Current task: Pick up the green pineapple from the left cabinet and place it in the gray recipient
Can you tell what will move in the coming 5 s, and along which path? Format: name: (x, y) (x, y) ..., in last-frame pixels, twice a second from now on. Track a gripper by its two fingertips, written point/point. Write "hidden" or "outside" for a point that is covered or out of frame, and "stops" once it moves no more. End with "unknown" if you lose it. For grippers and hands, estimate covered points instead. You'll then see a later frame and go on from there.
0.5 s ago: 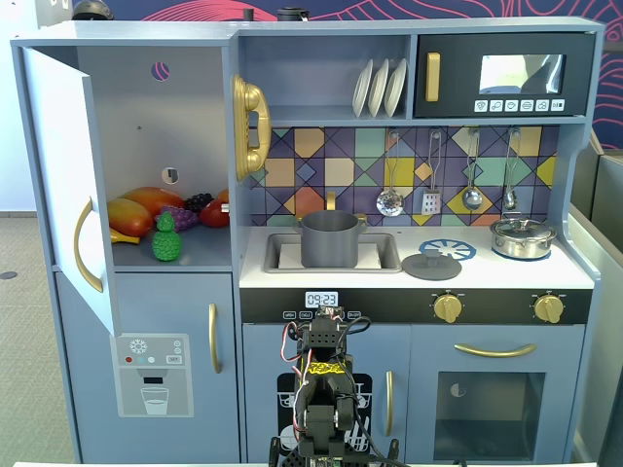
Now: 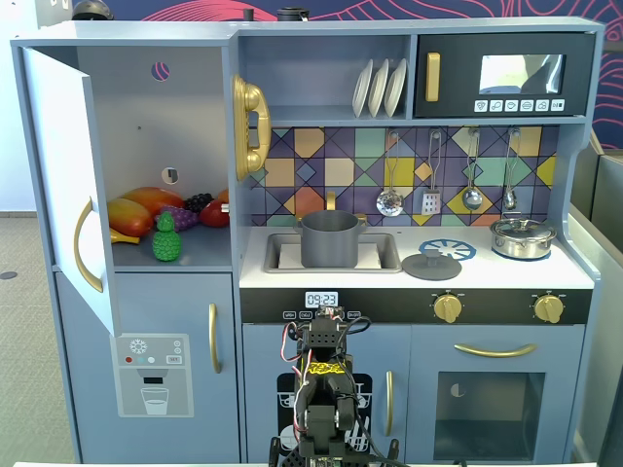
green toy pineapple: (166, 238) (166, 238) (166, 238) (166, 238) (166, 238) (166, 238) (166, 238) (165, 239) (159, 241) (191, 228) (264, 209)
black robot gripper: (324, 315)/(330, 315) (263, 295)/(268, 294) (201, 276)/(206, 273) (162, 262)/(167, 259) (154, 258)/(164, 254) (146, 254)/(175, 243) (141, 253)/(178, 239) (138, 255)/(175, 239) (140, 259)/(167, 242) (173, 248)/(198, 234) (250, 225)/(275, 217)

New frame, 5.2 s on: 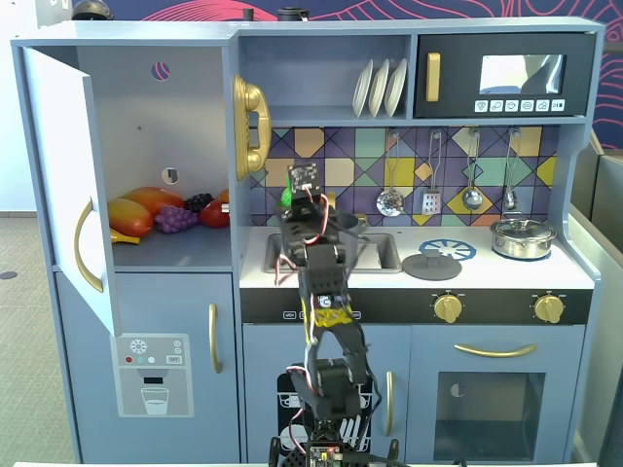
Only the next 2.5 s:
black robot gripper: (284, 216)/(308, 210) (293, 209)/(321, 205) (302, 203)/(334, 200) (312, 227)/(333, 225) (325, 291)/(332, 291) (325, 316)/(331, 316)

